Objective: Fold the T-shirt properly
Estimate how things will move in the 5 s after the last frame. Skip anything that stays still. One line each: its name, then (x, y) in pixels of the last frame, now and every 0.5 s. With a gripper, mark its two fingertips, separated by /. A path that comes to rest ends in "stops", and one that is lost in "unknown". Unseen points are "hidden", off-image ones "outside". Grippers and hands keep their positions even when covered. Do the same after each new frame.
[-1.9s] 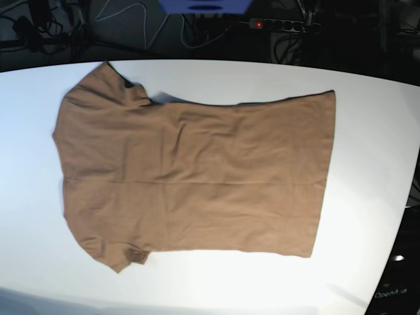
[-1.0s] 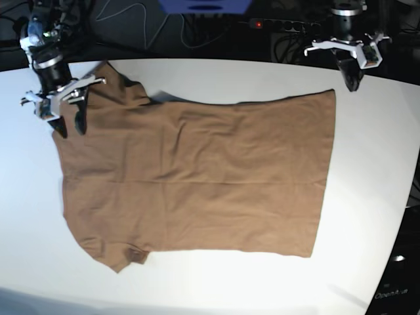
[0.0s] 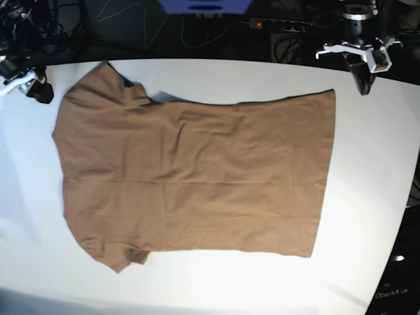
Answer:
robot's left gripper: (361, 92)/(360, 92) (365, 90)/(364, 91) (368, 90)/(367, 90) (368, 89)/(367, 90) (368, 90)/(367, 90) (352, 107)/(342, 107) (387, 94)/(363, 95) (382, 92)/(358, 93) (354, 100)/(329, 99) (343, 106)/(320, 106) (339, 107)/(315, 106)
robot's right gripper: (49, 102)/(40, 97) (56, 98)/(48, 94) (68, 96)/(59, 92) (82, 101)/(73, 98) (82, 103)/(81, 102) (82, 103)/(81, 103) (81, 104)/(81, 104) (88, 103)/(88, 103) (92, 102)/(91, 102) (94, 102)/(93, 102) (93, 105)/(93, 105)

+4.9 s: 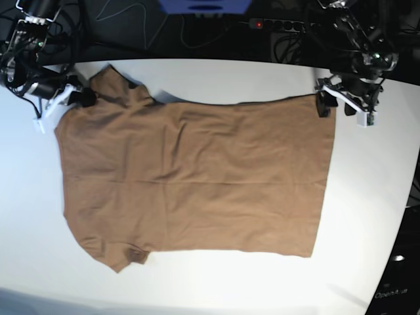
brown T-shirt: (190, 173) (189, 174) (189, 174) (190, 174) (198, 169) (202, 181) (203, 188) (202, 195) (202, 199) (203, 202) (202, 203)
robot's left gripper: (342, 108)/(319, 108) (330, 106)/(307, 104) (311, 109)/(302, 109) (308, 107)/(306, 106) (325, 103)/(323, 103) (335, 115)/(333, 115) (340, 129)/(338, 129) (342, 154)/(340, 154) (346, 160)/(344, 160) (346, 166)/(344, 166) (333, 187)/(331, 187)
robot's right gripper: (93, 103)/(93, 103) (93, 106)/(93, 106) (93, 106)/(93, 106) (98, 110)/(98, 110) (90, 124)/(89, 124) (87, 136)/(86, 136) (85, 155)/(84, 155) (92, 162)/(92, 162) (89, 169)/(88, 169) (90, 173)/(89, 173) (92, 177)/(91, 177)

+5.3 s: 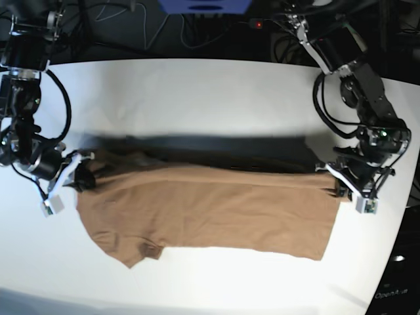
robot's left gripper: (339, 189)/(337, 189) (334, 189)/(332, 189) (331, 200)/(329, 200) (331, 197)/(329, 197) (334, 210)/(332, 210) (334, 209)/(332, 209) (332, 211)/(330, 211) (334, 215)/(332, 215) (343, 216)/(324, 216) (347, 219)/(321, 220) (355, 233)/(339, 233)
robot's right gripper: (95, 185)/(94, 185) (99, 187)/(98, 188) (114, 192)/(113, 193) (110, 200)/(109, 200) (110, 206)/(109, 206) (115, 212)/(114, 212) (118, 206)/(117, 206) (110, 214)/(109, 214) (116, 203)/(109, 207) (110, 220)/(102, 224) (95, 207)/(94, 207)

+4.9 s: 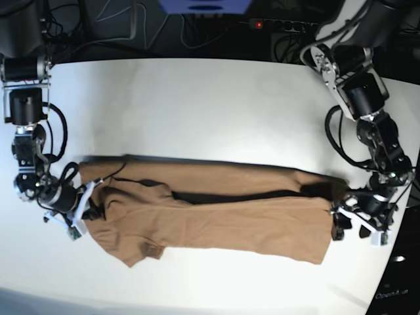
robot's left gripper: (357, 234)/(333, 234) (341, 203)/(340, 203) (321, 173)/(319, 172) (333, 216)/(332, 216) (319, 200)/(317, 199) (323, 174)/(321, 173) (319, 178)/(317, 177) (327, 207)/(326, 206) (336, 230)/(334, 230) (327, 204)/(326, 203) (331, 196)/(330, 196)
robot's right gripper: (98, 218)/(98, 218) (88, 189)/(87, 189) (87, 187)/(86, 187) (84, 183)/(84, 183) (85, 180)/(84, 181) (85, 181)/(84, 181) (85, 180)/(84, 181) (85, 179)/(85, 179) (84, 172)/(84, 172) (78, 173)/(78, 173) (90, 164)/(90, 165)

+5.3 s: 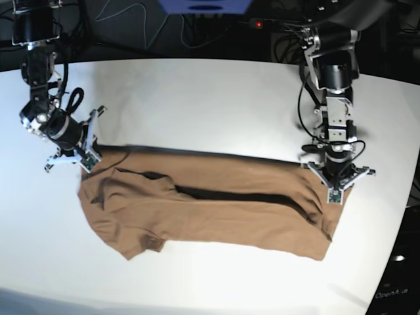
brown T-shirt: (205, 200) (206, 199) (208, 199) (203, 193) (195, 186) (181, 177) (167, 168) (161, 165) (162, 163) (168, 156) (174, 150)
robot's left gripper: (334, 188)/(333, 188) (336, 182)/(335, 182) (334, 181)/(332, 181) (332, 178)/(331, 178) (323, 159)/(322, 158) (320, 133)/(318, 133) (315, 114)/(313, 114) (292, 162)/(290, 162) (280, 152)/(278, 152) (296, 130)/(294, 130) (307, 127)/(305, 127)
robot's right gripper: (98, 159)/(98, 159) (103, 170)/(103, 170) (105, 176)/(105, 177) (97, 166)/(97, 166) (84, 148)/(84, 148) (56, 130)/(56, 130) (45, 121)/(44, 121) stops

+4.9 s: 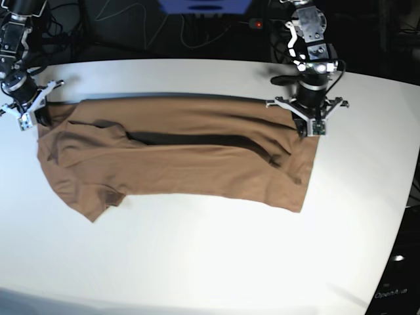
brown T-shirt: (173, 150) (178, 150) (180, 150) stops
robot's left gripper: (303, 128)/(301, 128) (310, 135)/(308, 135) (315, 142)/(313, 142) (317, 162)/(304, 161) (330, 188)/(304, 186) (326, 193)/(301, 190) (339, 194)/(314, 190) (345, 196)/(319, 193) (344, 190)/(318, 186) stops
robot's right gripper: (45, 125)/(44, 125) (44, 127)/(44, 127) (43, 129)/(42, 129) (30, 149)/(29, 149) (38, 212)/(26, 216) (69, 205)/(57, 210) (88, 200)/(76, 206) (85, 208)/(74, 213) (93, 206)/(81, 211) (92, 204)/(81, 209) (92, 202)/(91, 203)

